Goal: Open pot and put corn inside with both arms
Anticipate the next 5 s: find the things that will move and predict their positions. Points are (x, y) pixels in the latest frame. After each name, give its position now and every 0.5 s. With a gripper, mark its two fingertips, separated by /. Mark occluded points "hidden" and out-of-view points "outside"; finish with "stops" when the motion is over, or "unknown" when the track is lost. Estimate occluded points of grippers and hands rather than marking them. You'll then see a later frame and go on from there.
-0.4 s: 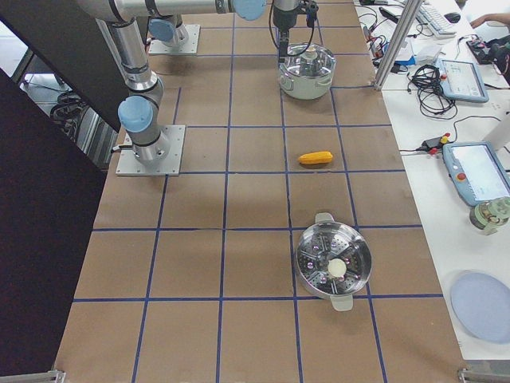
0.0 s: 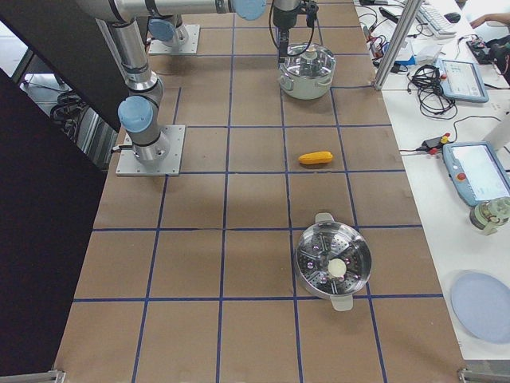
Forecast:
yellow corn cob: (316, 158) (316, 158) (316, 158) (316, 158) (316, 158) (316, 153) (316, 145) (317, 103) (315, 72) (312, 57) (309, 64)
glass pot lid: (308, 59) (308, 59) (308, 59) (308, 59) (308, 59) (308, 59) (307, 57) (305, 40) hidden hidden (299, 35)
left gripper: outside outside (305, 29)/(304, 25) (308, 39)/(307, 34) (313, 54)/(312, 50) (312, 56)/(312, 52) (311, 54)/(311, 51) (308, 37)/(308, 33) (304, 26)/(304, 23) (301, 26)/(301, 23) (300, 33)/(300, 30)
right gripper: (282, 63)/(282, 58) (297, 92)/(298, 86) (312, 120)/(313, 114) (318, 143)/(318, 136) (319, 162)/(318, 154) (318, 160)/(318, 152) (317, 151)/(317, 144) (317, 110)/(317, 102) (316, 79)/(316, 72) (312, 64)/(312, 57) (309, 69)/(309, 63)

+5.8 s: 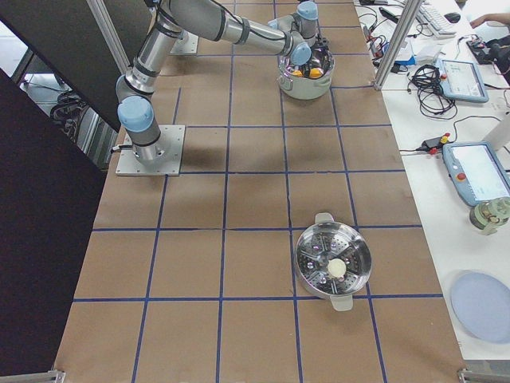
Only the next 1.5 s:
right gripper: (307, 77)/(307, 71) (307, 74)/(307, 67) (297, 65)/(297, 58) (288, 56)/(288, 50)

